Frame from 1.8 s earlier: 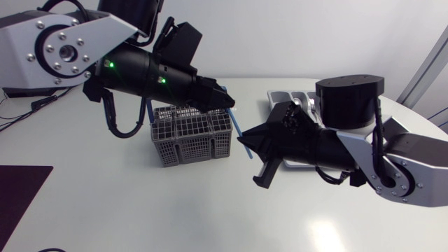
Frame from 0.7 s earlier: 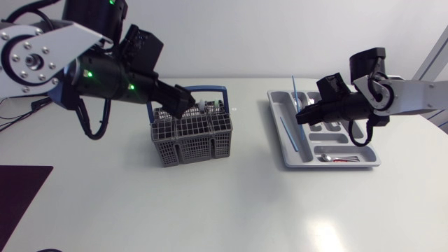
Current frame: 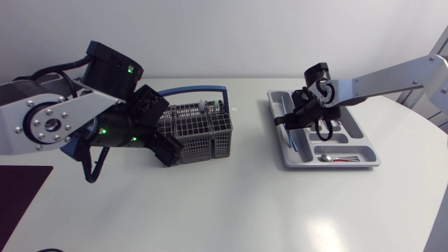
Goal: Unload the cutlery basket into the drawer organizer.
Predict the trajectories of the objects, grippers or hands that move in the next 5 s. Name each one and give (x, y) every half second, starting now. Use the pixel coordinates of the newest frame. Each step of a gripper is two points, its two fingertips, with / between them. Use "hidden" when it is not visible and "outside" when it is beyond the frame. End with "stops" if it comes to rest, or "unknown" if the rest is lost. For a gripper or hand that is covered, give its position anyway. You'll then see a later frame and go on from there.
blue chopstick: (287, 122) (288, 127) (289, 133) stops
gray cutlery basket with blue handle: (190, 130) (190, 130) (190, 130) (190, 130) (190, 130) (190, 130) (189, 131) (182, 134) (181, 134) (181, 134) (182, 139)
green plastic spoon: (218, 113) (218, 113) (218, 113) (218, 113) (218, 113) (218, 113) (217, 114) (212, 119) (211, 120) (211, 120) (214, 128)
white plastic spoon: (203, 115) (203, 115) (203, 115) (203, 115) (203, 115) (203, 115) (202, 116) (198, 120) (197, 120) (197, 120) (201, 127)
robot's left gripper: (158, 131)/(183, 153) (150, 129)/(175, 150) (144, 118)/(161, 129) (151, 132)/(164, 140) (139, 125)/(154, 134) (132, 140)/(154, 154) (131, 150)/(152, 165) (127, 154)/(148, 167) (119, 151)/(140, 163) (120, 150)/(140, 162) (122, 148)/(142, 160)
robot's right gripper: (286, 130)/(289, 129) (269, 112)/(277, 110) (235, 112)/(236, 112) (224, 125)/(224, 125) (240, 95)/(240, 95) (226, 91)/(235, 88) (227, 88)/(237, 85) (219, 103)/(227, 98) (227, 109)/(235, 103) (222, 104)/(223, 103) (218, 118)/(218, 118)

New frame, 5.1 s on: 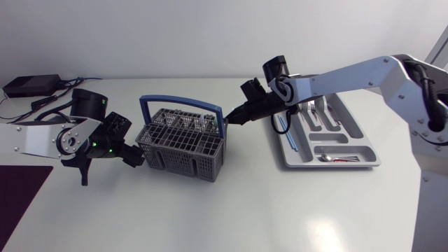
gray cutlery basket with blue handle: (183, 140) (205, 150) (209, 153) (205, 152) (205, 152) (205, 152) (206, 144) (209, 143) (214, 143) (212, 139) (211, 140)
green plastic spoon: (215, 130) (230, 154) (225, 166) (218, 167) (218, 167) (218, 167) (211, 159) (204, 156) (194, 154) (182, 143) (181, 142)
white plastic spoon: (202, 128) (221, 145) (223, 154) (220, 156) (220, 156) (220, 156) (217, 150) (213, 149) (208, 149) (199, 143) (198, 143)
robot's left gripper: (123, 147)/(143, 158) (145, 136)/(164, 149) (174, 110)/(191, 123) (150, 113)/(171, 128) (149, 136)/(171, 162) (161, 156)/(179, 184) (154, 147)/(172, 170) (155, 148)/(173, 170) (154, 137)/(172, 157) (148, 119)/(166, 135) (128, 103)/(154, 123)
robot's right gripper: (221, 122)/(221, 122) (238, 146)/(238, 146) (236, 164)/(236, 164) (249, 150)/(252, 145) (234, 155)/(239, 140) (228, 152)/(232, 136) (247, 117)/(254, 107) (244, 107)/(251, 104) (250, 129)/(252, 128) (250, 148)/(251, 147) (267, 143)/(276, 133)

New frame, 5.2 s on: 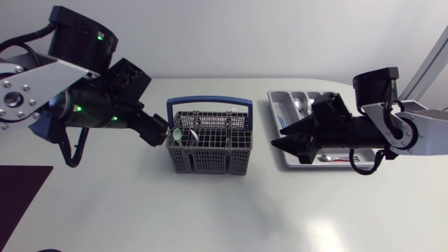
green plastic spoon: (180, 141) (180, 141) hidden hidden hidden hidden hidden (209, 125) (229, 127) (236, 128) (241, 129)
robot's left gripper: (143, 111)/(170, 133) (156, 128)/(178, 146) (165, 130)/(182, 143) (173, 135)/(180, 140) (177, 134)/(178, 135) (172, 119)/(173, 120) (158, 99)/(159, 100) (201, 114)/(202, 115) (222, 115)/(223, 115) (226, 111)/(227, 112) (229, 117)/(230, 118)
robot's right gripper: (270, 144)/(280, 133) (274, 148)/(284, 135) (275, 149)/(285, 135) (276, 151)/(287, 137) (277, 155)/(287, 141) (277, 156)/(287, 141) (274, 156)/(287, 135) (250, 153)/(266, 130) (232, 145)/(244, 128) (231, 137)/(238, 127) (234, 127)/(236, 124)

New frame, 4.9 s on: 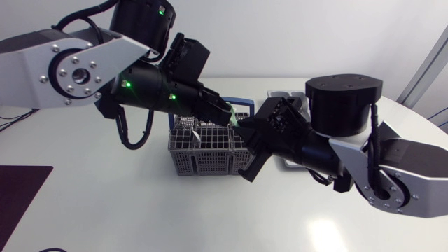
green plastic spoon: (240, 129) (242, 130) (303, 139) (330, 147) (339, 151) (341, 153) (341, 156) stops
robot's left gripper: (229, 116)/(230, 117) (214, 104)/(233, 114) (183, 80)/(205, 104) (191, 101)/(199, 138) (200, 116)/(197, 152) (205, 125)/(196, 159) (205, 121)/(193, 149) (204, 124)/(193, 143) (202, 132)/(193, 145) (197, 134)/(194, 138) (196, 135)/(195, 136)
robot's right gripper: (233, 129)/(236, 124) (238, 130)/(239, 128) (297, 141)/(297, 139) (324, 155)/(324, 154) (334, 153)/(334, 151) (339, 157)/(336, 146) (345, 160)/(343, 136) (346, 164)/(346, 137) (345, 167)/(345, 139) stops

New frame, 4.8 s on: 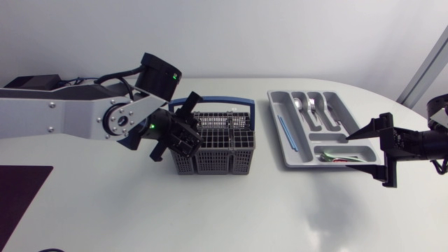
white plastic spoon: hidden (199, 134) (189, 126) (228, 128) (266, 130) (283, 130) (285, 128) (288, 127) (288, 127) (292, 137) (323, 132)
robot's left gripper: (196, 136)/(195, 138) (193, 122)/(193, 123) (180, 116)/(180, 117) (196, 91)/(196, 93) (244, 118)/(244, 119) (258, 122)/(259, 122) (262, 120)/(263, 120) (263, 124)/(264, 124) (264, 125)/(264, 125) (244, 93)/(270, 101) (209, 73)/(240, 87)
robot's right gripper: (344, 169)/(345, 141) (345, 170)/(346, 141) (345, 174)/(346, 142) (339, 169)/(345, 136) (313, 149)/(328, 115) (277, 145)/(296, 114) (276, 133)/(287, 117) (278, 127)/(283, 120) (279, 125)/(280, 123) (287, 135)/(288, 133) (319, 139)/(319, 138)

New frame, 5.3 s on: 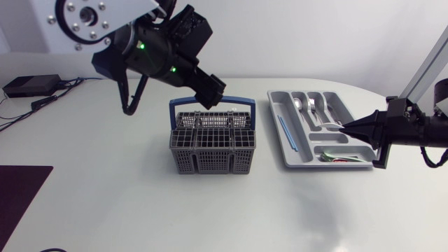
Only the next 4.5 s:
white plastic spoon: (341, 130) (341, 139) (339, 149) (340, 157) hidden hidden (343, 159) hidden (343, 159) (343, 159)
robot's left gripper: (196, 79)/(223, 102) (181, 90)/(205, 121) (179, 98)/(202, 130) (181, 98)/(204, 132) (164, 108)/(188, 141) (160, 120)/(181, 142) (174, 133)/(178, 136) (175, 133)/(177, 135) (145, 118)/(161, 128) (103, 105)/(139, 124)
robot's right gripper: (337, 131)/(338, 130) (339, 142)/(339, 141) (336, 155)/(336, 155) (336, 161)/(333, 147) (328, 156)/(328, 132) (274, 145)/(282, 123) (246, 138)/(248, 134) (245, 134)/(246, 132) (272, 133)/(284, 117) (317, 130)/(349, 105)

